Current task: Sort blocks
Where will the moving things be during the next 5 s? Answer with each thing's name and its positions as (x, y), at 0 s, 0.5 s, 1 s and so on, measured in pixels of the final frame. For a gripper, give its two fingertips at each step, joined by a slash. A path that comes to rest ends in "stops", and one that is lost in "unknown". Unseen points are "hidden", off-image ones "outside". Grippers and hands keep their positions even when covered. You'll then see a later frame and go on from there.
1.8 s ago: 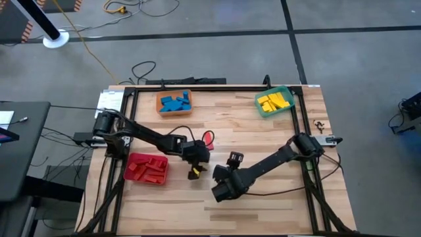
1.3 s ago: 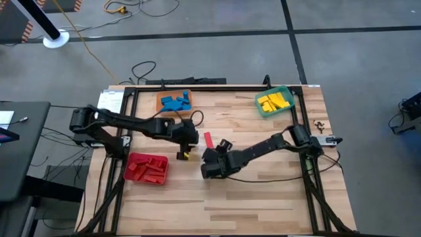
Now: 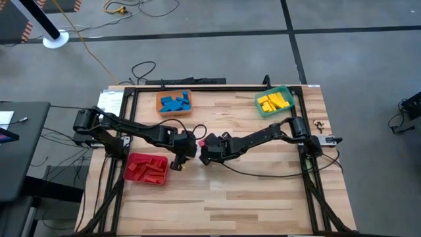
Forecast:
red rectangular block: (208, 143) (207, 141) (208, 140) (207, 140) (207, 139) (207, 141) (208, 145) (200, 154) (186, 165) (170, 169) (160, 169)
robot's left gripper: (192, 153)/(190, 160) (196, 151)/(194, 158) (190, 158)/(189, 165) (192, 160)/(190, 167) (192, 161)/(191, 168) (193, 161)/(192, 168) (193, 159)/(191, 166) (192, 153)/(190, 160) (174, 162)/(171, 170) (161, 153)/(159, 161) (148, 149)/(147, 158)
robot's right gripper: (207, 148)/(214, 142) (215, 147)/(218, 138) (214, 140)/(212, 131) (212, 142)/(210, 133) (210, 140)/(208, 131) (212, 143)/(210, 133) (212, 145)/(211, 139) (210, 156)/(208, 151) (196, 168)/(193, 163) (177, 171)/(175, 166) (166, 174)/(164, 169)

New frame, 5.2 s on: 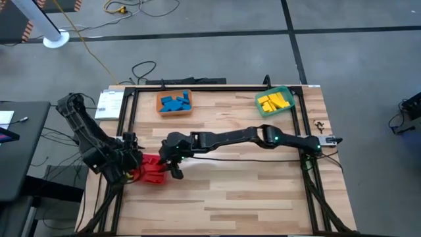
robot's left gripper: (145, 148)/(144, 157) (143, 149)/(143, 157) (144, 150)/(144, 158) (145, 151)/(144, 159) (147, 151)/(146, 160) (154, 149)/(154, 159) (153, 149)/(152, 158) (152, 150)/(150, 159) (153, 152)/(151, 161) (159, 151)/(157, 160) (160, 150)/(159, 158)
robot's right gripper: (160, 173)/(159, 167) (157, 165)/(156, 160) (158, 166)/(157, 159) (158, 167)/(157, 158) (161, 167)/(159, 157) (186, 165)/(182, 154) (221, 160)/(217, 147) (242, 163)/(239, 150) (250, 163)/(248, 152) (254, 161)/(252, 151) (259, 161)/(257, 151)

